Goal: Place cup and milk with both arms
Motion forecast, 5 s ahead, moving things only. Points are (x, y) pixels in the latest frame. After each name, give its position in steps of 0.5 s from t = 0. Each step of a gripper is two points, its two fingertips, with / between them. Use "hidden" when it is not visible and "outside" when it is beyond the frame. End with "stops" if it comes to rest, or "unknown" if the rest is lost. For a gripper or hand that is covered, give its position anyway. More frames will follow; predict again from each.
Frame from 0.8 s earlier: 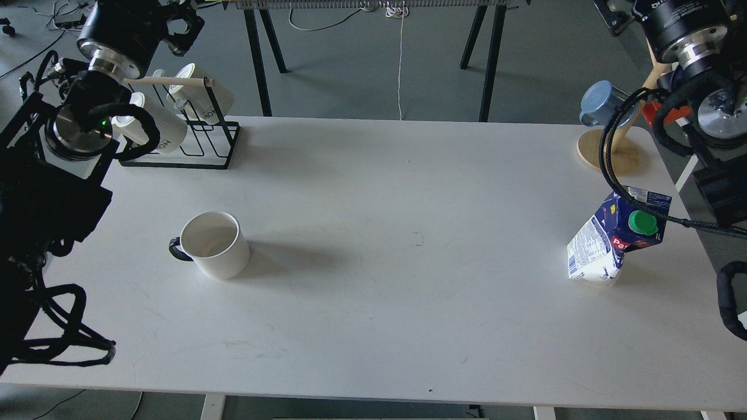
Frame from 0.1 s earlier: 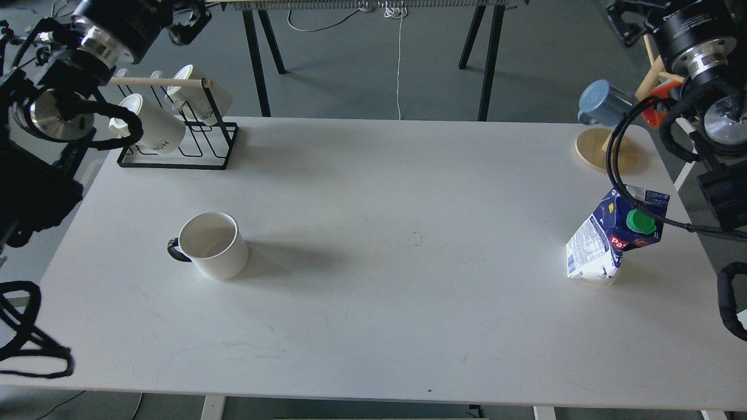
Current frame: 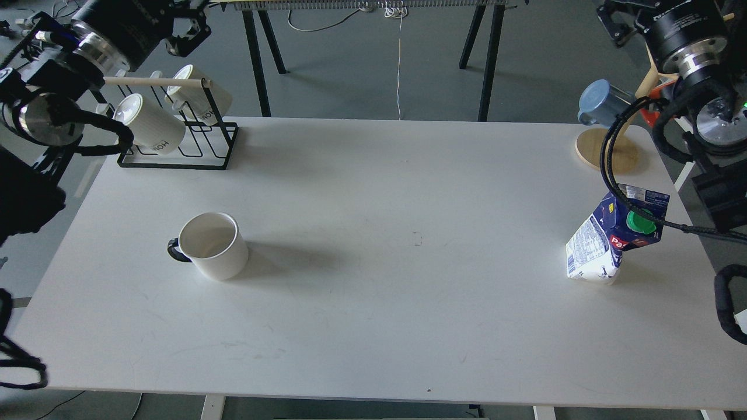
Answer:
white mug with black handle: (212, 245) (212, 245) (212, 245) (216, 247) (240, 229) (342, 203) (422, 234) (426, 257) stops
robot's left gripper: outside/(219, 13) (256, 125)/(234, 154) (207, 214)/(171, 203) (206, 232)/(185, 219) (202, 235)/(202, 235) (331, 171)/(330, 170) (425, 234)/(423, 232) (414, 246)/(409, 241) (415, 233)/(391, 210) (364, 40)/(345, 73) outside/(278, 19)
robot's right gripper: outside outside outside/(618, 11) outside/(626, 15) outside/(622, 17) outside/(643, 9) outside outside outside outside/(725, 37) outside

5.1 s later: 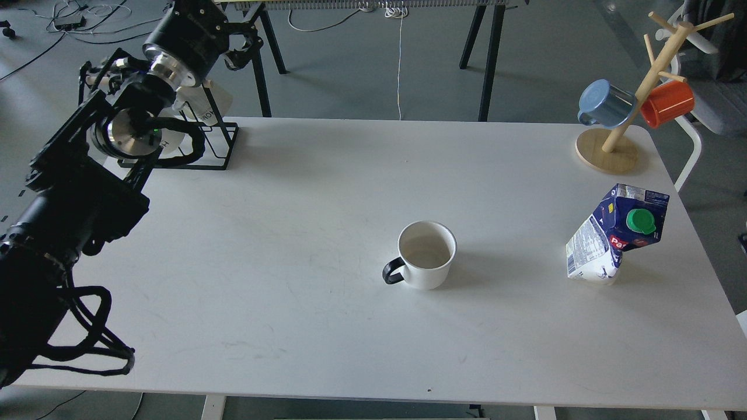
blue and white milk carton: (614, 233) (614, 233) (614, 231) (603, 230) (587, 226) (493, 246) (489, 249) stops
robot's left gripper: outside/(262, 20) outside/(242, 19) outside/(235, 23) outside/(235, 24) outside/(234, 20) outside/(232, 20) outside/(231, 23) outside/(228, 22) outside/(222, 16) outside outside/(233, 1)
robot's right gripper: outside (713, 284)/(648, 291) (657, 262)/(606, 266) (622, 239)/(606, 240) (580, 238)/(576, 238) (490, 256)/(486, 256) (497, 258)/(473, 263) (517, 269)/(466, 280) (578, 277)/(522, 300) (729, 132)/(650, 159) (703, 7)/(633, 45)

